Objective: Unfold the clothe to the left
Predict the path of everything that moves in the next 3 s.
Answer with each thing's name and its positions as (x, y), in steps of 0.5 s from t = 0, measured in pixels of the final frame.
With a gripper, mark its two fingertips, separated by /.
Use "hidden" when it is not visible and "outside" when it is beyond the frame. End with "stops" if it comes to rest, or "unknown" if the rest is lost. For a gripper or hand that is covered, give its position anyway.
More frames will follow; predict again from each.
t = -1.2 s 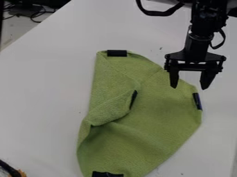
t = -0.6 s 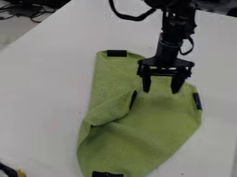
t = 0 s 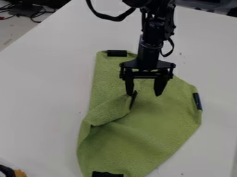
green cloth: (132, 115) (132, 115) (132, 115) (132, 115) (131, 115) (126, 115) (122, 115)
black robot gripper: (130, 96)/(157, 96) (125, 102)/(151, 101) (129, 99)/(144, 98) (132, 95)/(138, 95) (114, 84)/(118, 83) (85, 93)/(89, 92) (61, 100)/(66, 99)

